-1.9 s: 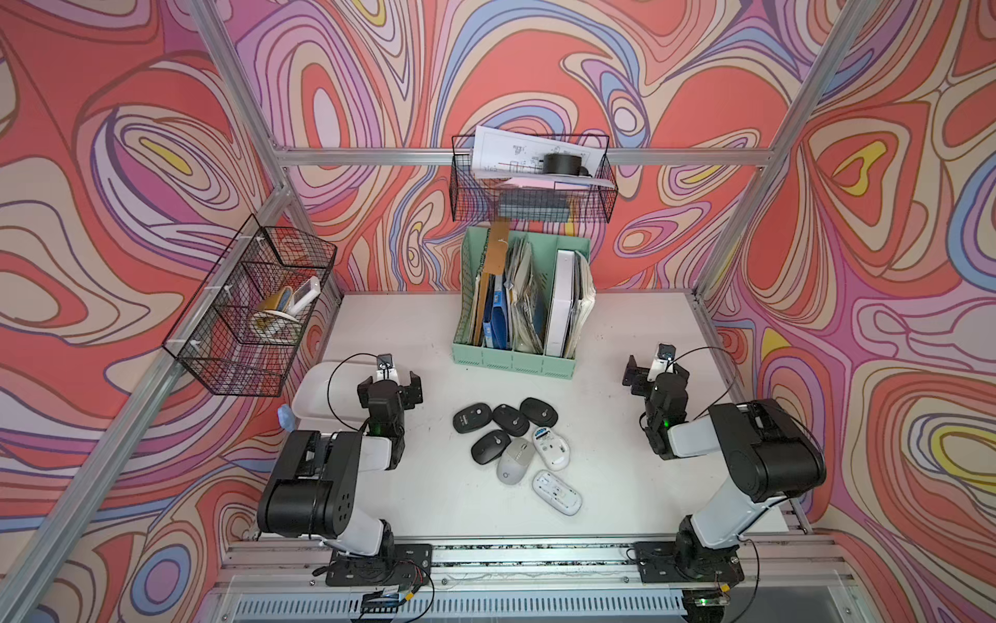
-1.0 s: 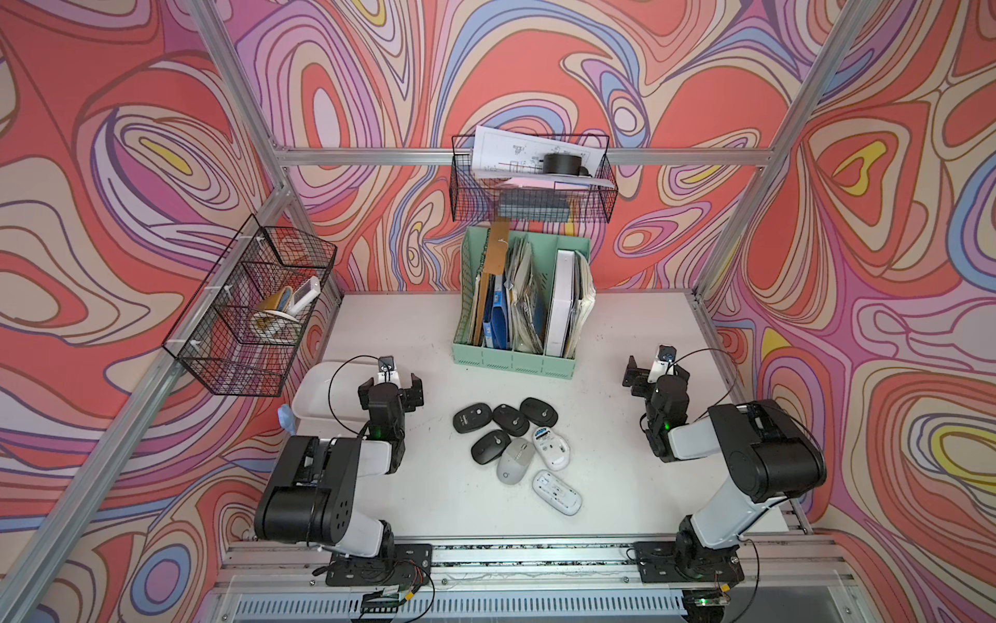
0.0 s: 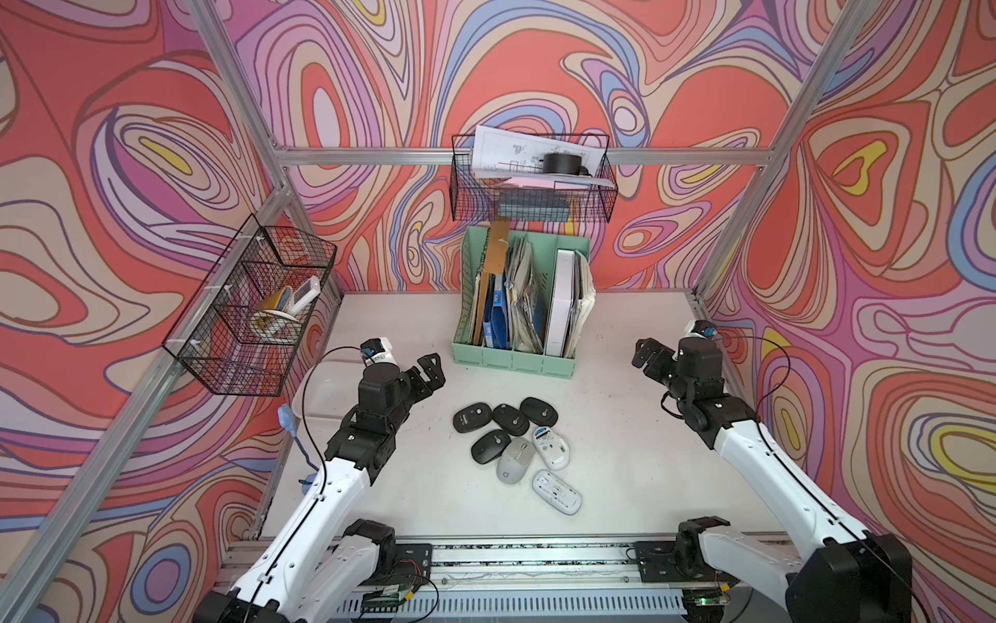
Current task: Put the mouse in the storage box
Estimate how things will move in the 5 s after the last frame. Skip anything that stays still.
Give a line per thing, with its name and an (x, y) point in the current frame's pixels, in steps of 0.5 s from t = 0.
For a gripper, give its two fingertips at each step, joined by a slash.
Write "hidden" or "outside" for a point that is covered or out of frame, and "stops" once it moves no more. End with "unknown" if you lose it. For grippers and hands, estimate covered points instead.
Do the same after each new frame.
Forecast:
white rounded mouse: (551, 449) (551, 449) (551, 449) (551, 449) (551, 449) (551, 449) (555, 452) (555, 446) (554, 436) (547, 417) (543, 407)
robot's left gripper: (405, 374)/(438, 357) (474, 421)/(513, 419) (517, 449)/(555, 460) (541, 447)/(581, 459) (539, 453)/(575, 466) (538, 452)/(570, 464) (546, 451)/(571, 461) (544, 455)/(570, 462) (550, 439)/(574, 437) (540, 419)/(558, 409) (543, 409)/(555, 392)
robot's right gripper: (640, 343)/(675, 361) (632, 375)/(668, 393) (637, 384)/(674, 403) (640, 389)/(678, 407) (636, 388)/(673, 405) (635, 390)/(671, 407) (635, 389)/(671, 406) (635, 390)/(672, 407) (627, 391)/(662, 406) (591, 395)/(620, 399) (553, 415)/(574, 407)

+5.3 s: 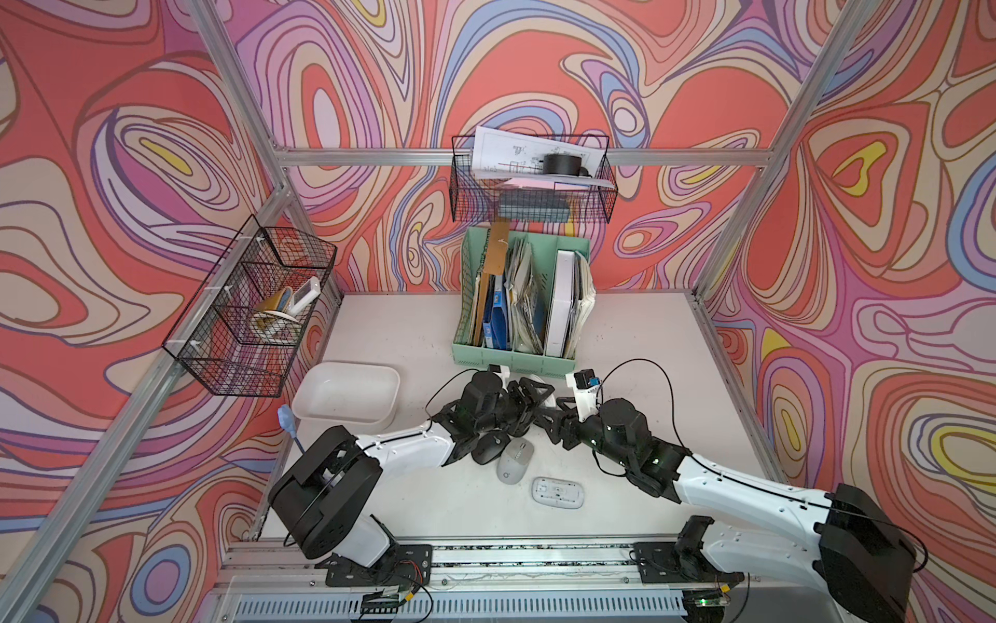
white storage box: (346, 394) (346, 394) (346, 394) (346, 394) (346, 394) (347, 394) (357, 393) (374, 392) (386, 394) (389, 394) (392, 400)
robot's left gripper: (544, 407)/(553, 389) (542, 409)/(550, 390) (524, 409)/(537, 382) (429, 377)/(463, 354) (306, 389)/(352, 365) (271, 408)/(324, 383) (267, 416)/(322, 391) (266, 421)/(321, 396) stops
robot's right gripper: (536, 411)/(557, 400) (535, 402)/(549, 395) (532, 388)/(540, 385) (493, 381)/(503, 375) (411, 391)/(420, 382) (369, 397)/(376, 387) (378, 406)/(383, 396) (402, 409)/(406, 399) (405, 385)/(409, 375) (403, 387)/(405, 378) (404, 410)/(409, 383)

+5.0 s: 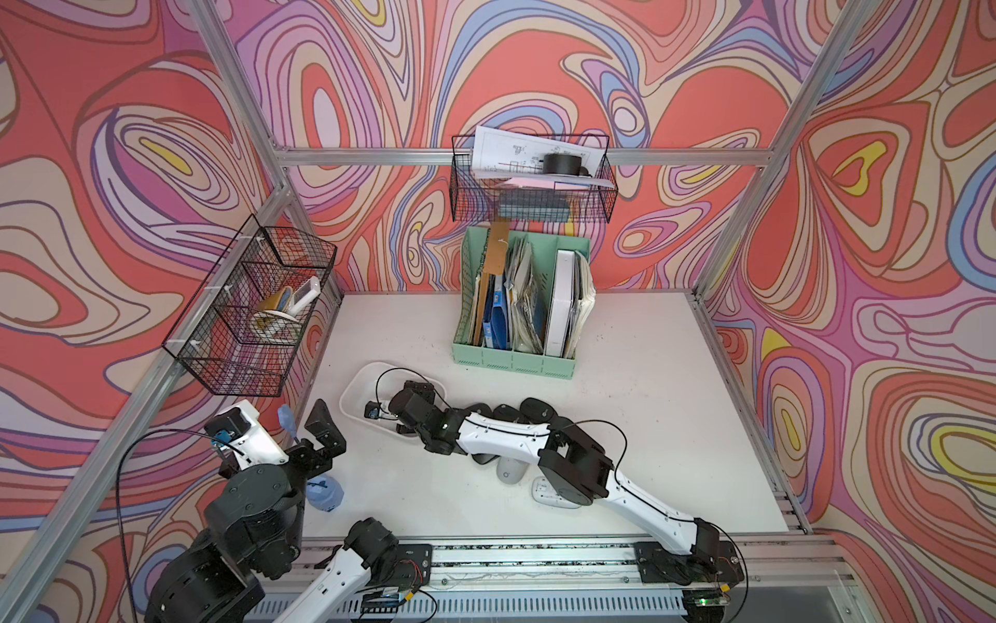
black mouse: (510, 419) hidden (510, 419) (510, 419) (510, 419) (510, 419) (510, 419) (510, 418) (509, 414) (491, 410) (443, 408)
robot's left gripper: (267, 426)/(324, 400) (287, 416)/(343, 393) (395, 404)/(443, 402) (467, 437)/(509, 441) (496, 431)/(534, 426) (499, 429)/(535, 421) (499, 428)/(528, 421) (497, 423)/(525, 419) (494, 421)/(517, 420) (496, 407)/(520, 408) (435, 403)/(461, 397)
robot's right gripper: (403, 410)/(408, 381) (396, 384)/(417, 349) (502, 371)/(538, 355) (578, 383)/(616, 383) (584, 396)/(621, 397) (582, 398)/(619, 398) (579, 398)/(615, 398) stops

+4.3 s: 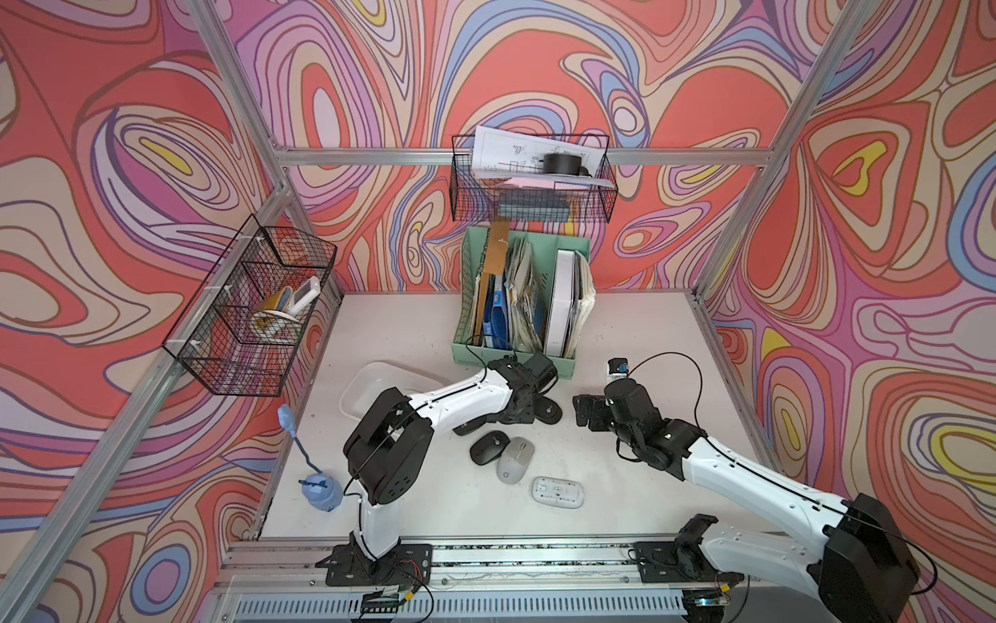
black mouse: (510, 411) (462, 409) (414, 407) (396, 400) (389, 395) stops
robot's left gripper: (497, 413)/(521, 414) (470, 399)/(496, 397) (406, 412)/(430, 402) (390, 407)/(412, 396) (387, 403)/(408, 390) (382, 405)/(408, 387) (382, 397)/(416, 375) (440, 411)/(482, 409) (449, 438)/(488, 452) (459, 446)/(491, 464) (469, 443)/(502, 462)

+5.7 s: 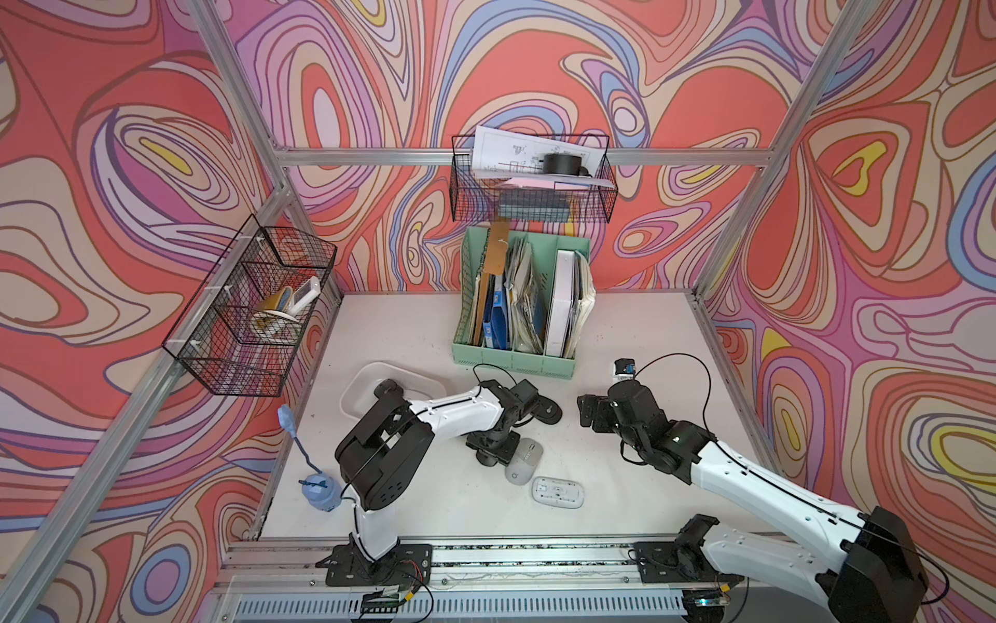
black mouse: (492, 449) (490, 446) (490, 438) hidden (412, 419) (405, 421) (402, 424) (402, 426) (403, 427) (403, 427) hidden
robot's left gripper: (480, 448)/(502, 459) (479, 447)/(503, 456) (476, 432)/(501, 437) (418, 416)/(443, 408) (404, 424)/(427, 412) (400, 430)/(421, 415) (401, 434)/(421, 416) (398, 436)/(424, 411) (402, 419)/(434, 396) (454, 412)/(493, 404) (504, 415)/(544, 406)

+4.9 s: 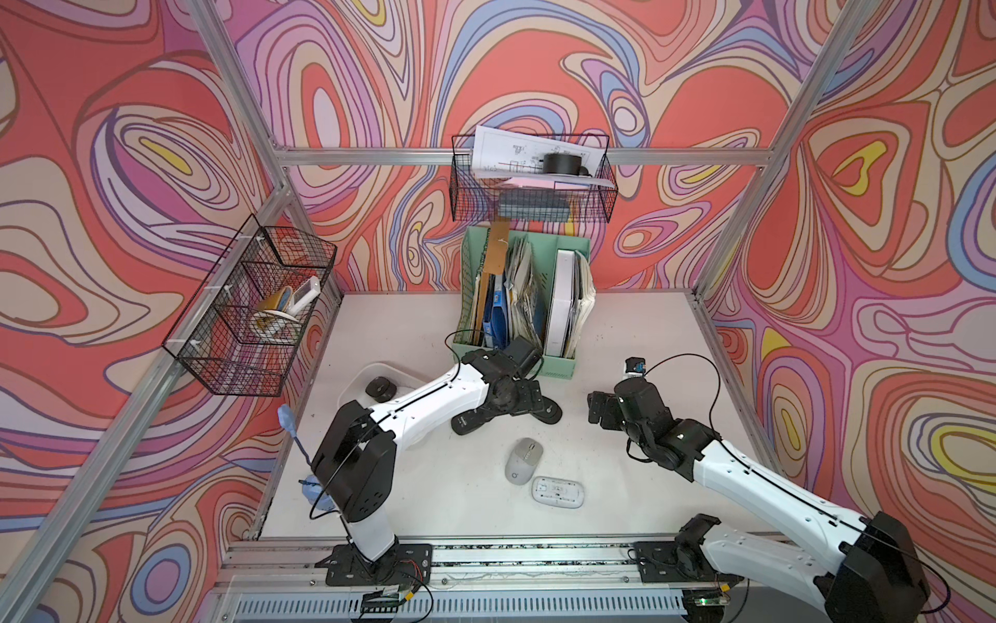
black mouse: (543, 408) (543, 408) (543, 408) (545, 409) (535, 415) (528, 403) hidden (419, 410) stops
robot's left gripper: (496, 414)/(535, 406) (529, 416)/(564, 404) (534, 415)/(565, 402) (533, 418)/(560, 408) (527, 421)/(549, 414) (497, 408)/(522, 398) (417, 410)/(440, 394) (408, 422)/(430, 406) (412, 420)/(433, 404) (410, 422)/(437, 402) (407, 412)/(441, 392)
robot's right gripper: (591, 397)/(629, 401) (614, 399)/(652, 408) (615, 398)/(652, 407) (613, 399)/(649, 409) (613, 400)/(648, 409) (608, 404)/(642, 412) (601, 406)/(635, 414) (596, 403)/(630, 410) (591, 407)/(625, 412) stops

